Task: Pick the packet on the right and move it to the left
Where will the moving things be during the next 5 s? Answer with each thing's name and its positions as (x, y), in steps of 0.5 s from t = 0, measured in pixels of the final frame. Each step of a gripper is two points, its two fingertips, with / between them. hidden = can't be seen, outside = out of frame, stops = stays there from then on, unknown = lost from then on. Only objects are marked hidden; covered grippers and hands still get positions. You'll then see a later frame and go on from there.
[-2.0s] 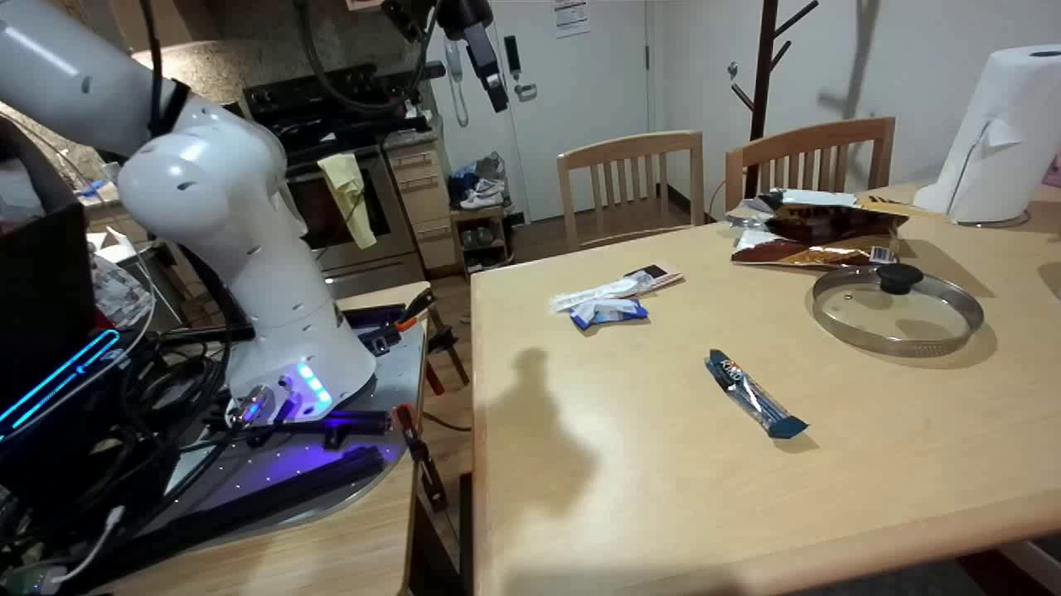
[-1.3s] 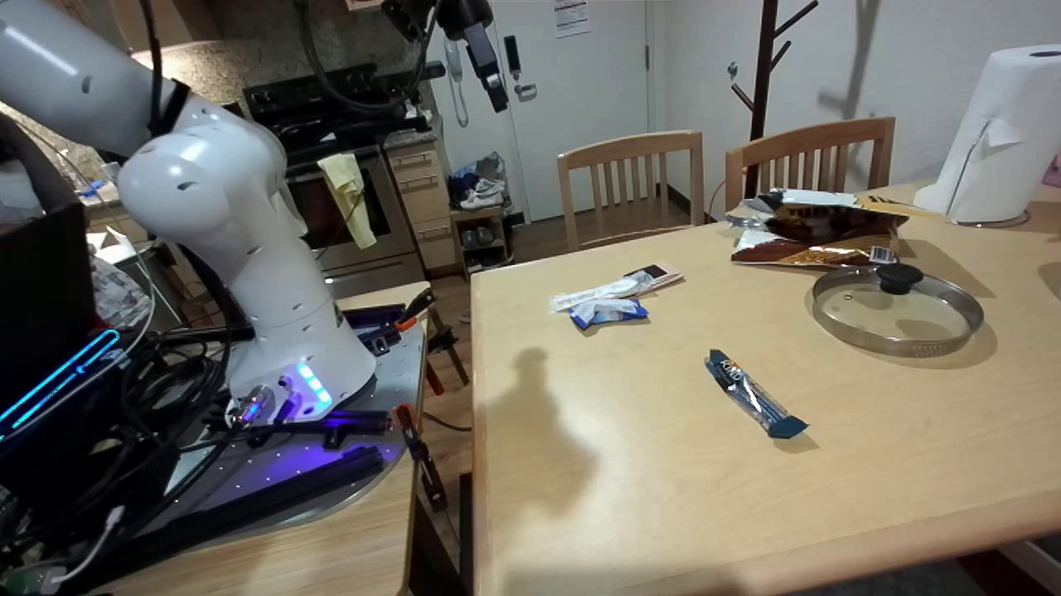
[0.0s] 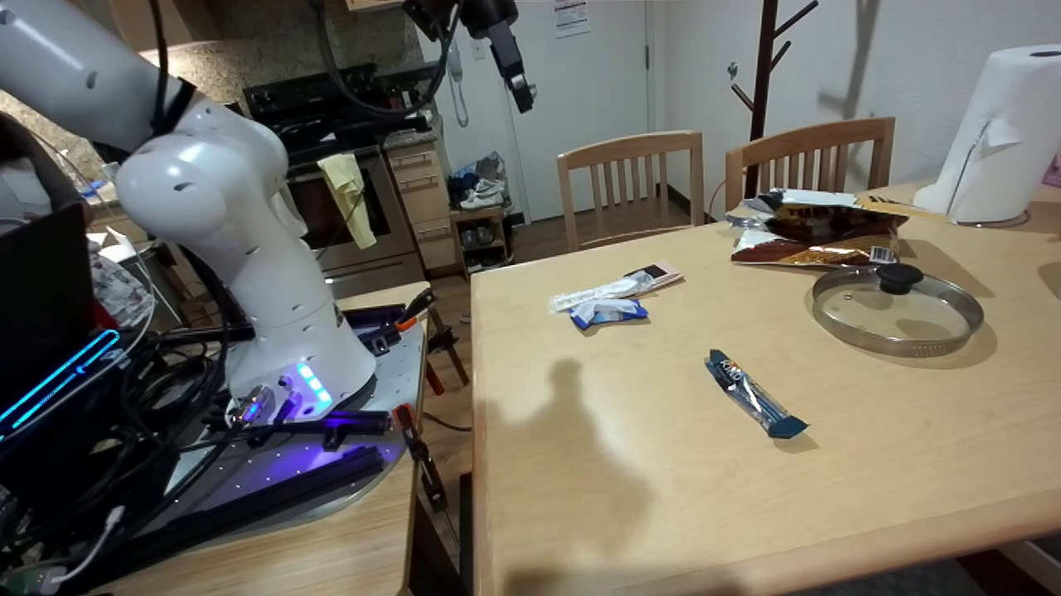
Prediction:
gripper: (527, 105)/(528, 111) (555, 98)/(554, 100) (571, 116)/(567, 111) (572, 173)/(570, 157) (569, 195)/(569, 177) (564, 213)/(564, 192) (562, 207)/(568, 187) (574, 214)/(596, 193) (600, 238)/(632, 214) (624, 296)/(662, 271) (637, 300)/(674, 274)

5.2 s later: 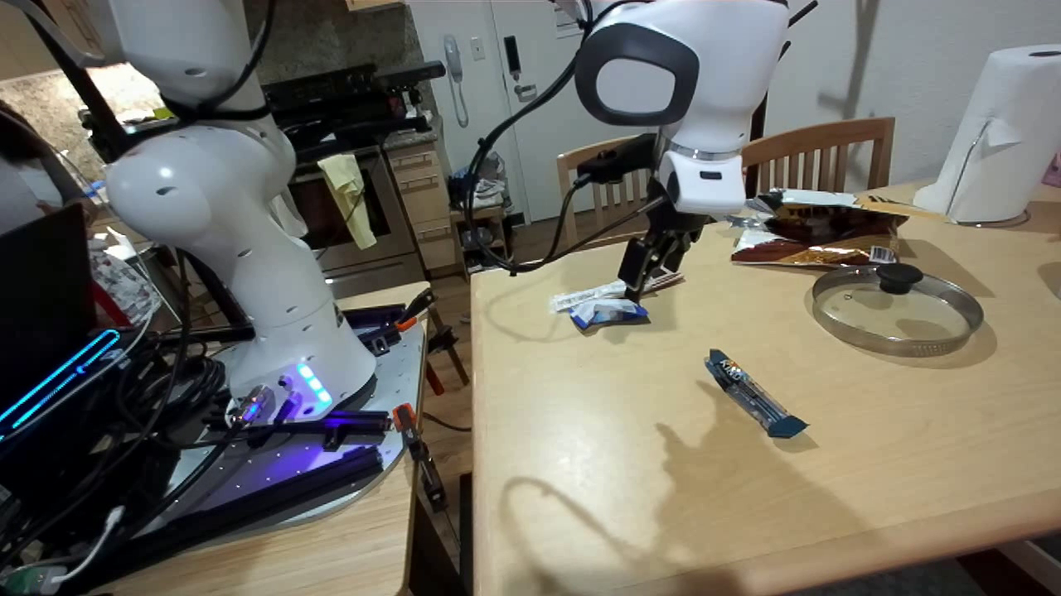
gripper: (632, 298)/(668, 272) (637, 294)/(672, 267) (684, 268)/(730, 245) (704, 315)/(754, 302) (701, 380)/(755, 375) (712, 394)/(763, 392) (733, 379)/(757, 378) (728, 375)/(766, 372) (723, 376)/(772, 373) (715, 387)/(775, 386) (713, 389)/(767, 388)

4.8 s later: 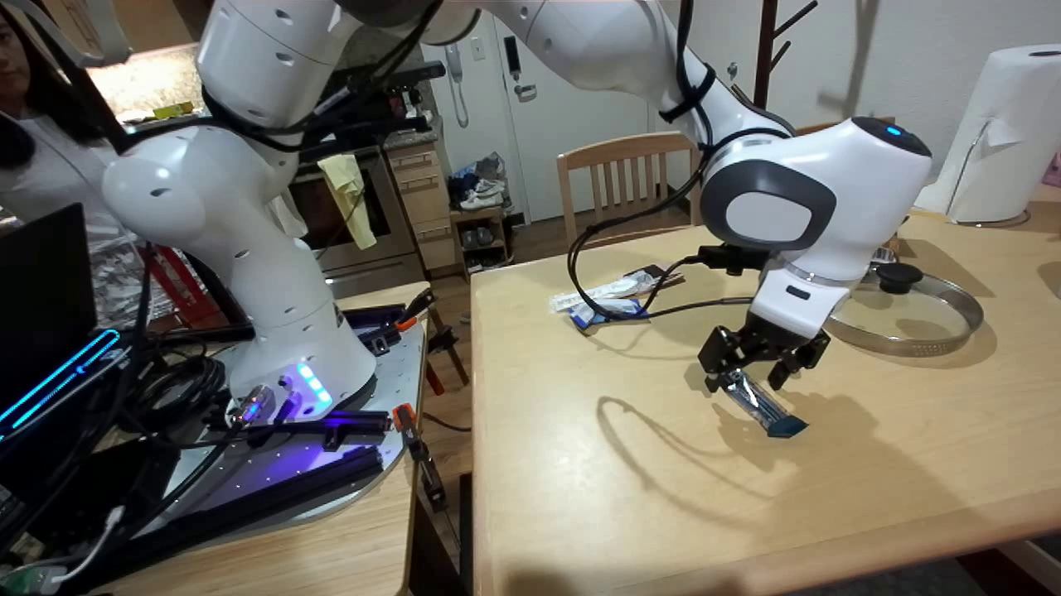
dark blue snack bar packet: (753, 394) (753, 394) (756, 391) (756, 388) (756, 385) (761, 367) (757, 339) (728, 325) (694, 322) (667, 326) (640, 329)
gripper: (712, 388)/(770, 387) (726, 391)/(764, 389) (739, 393)/(749, 393) (743, 393)/(744, 392) (743, 394)/(744, 394) (745, 382)/(746, 382) (743, 347)/(744, 347) (712, 337)/(712, 337) (678, 331)/(678, 330) (651, 331)/(651, 331) (627, 342)/(627, 341)

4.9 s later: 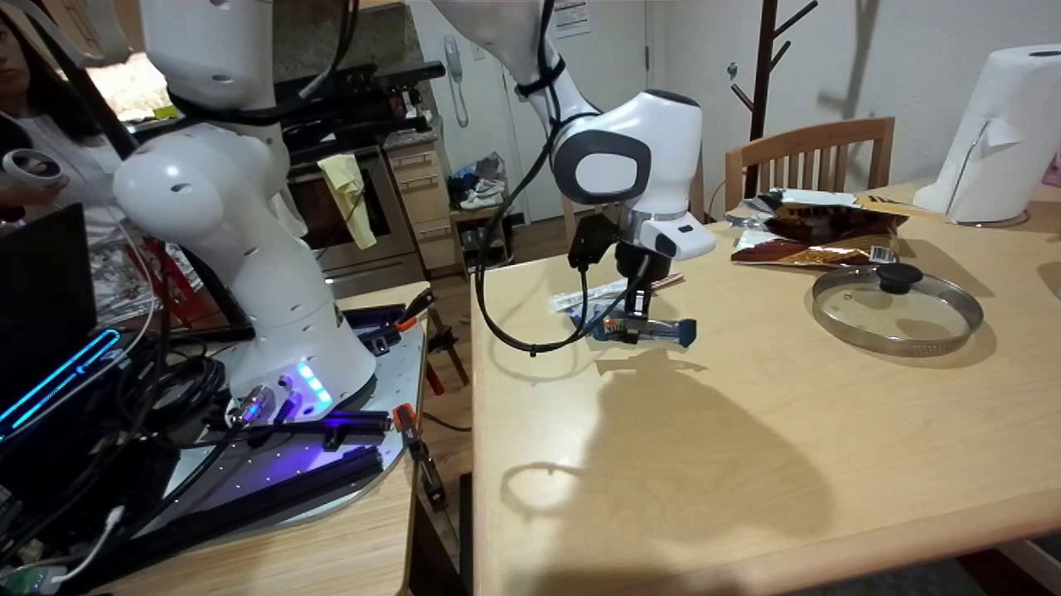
dark blue snack bar packet: (643, 331) (623, 320) (617, 323) (623, 344) (634, 348) (643, 337) (646, 331) (648, 332) (650, 337) stops
gripper: (630, 342)/(630, 342) (614, 328)/(614, 328) (606, 332)/(606, 332) (610, 355)/(610, 355) (624, 364)/(623, 363) (634, 352)/(634, 351) (639, 344)/(639, 344) (638, 345)/(638, 343) (642, 354)/(636, 339) (642, 356)/(632, 328) (666, 337)/(658, 308)

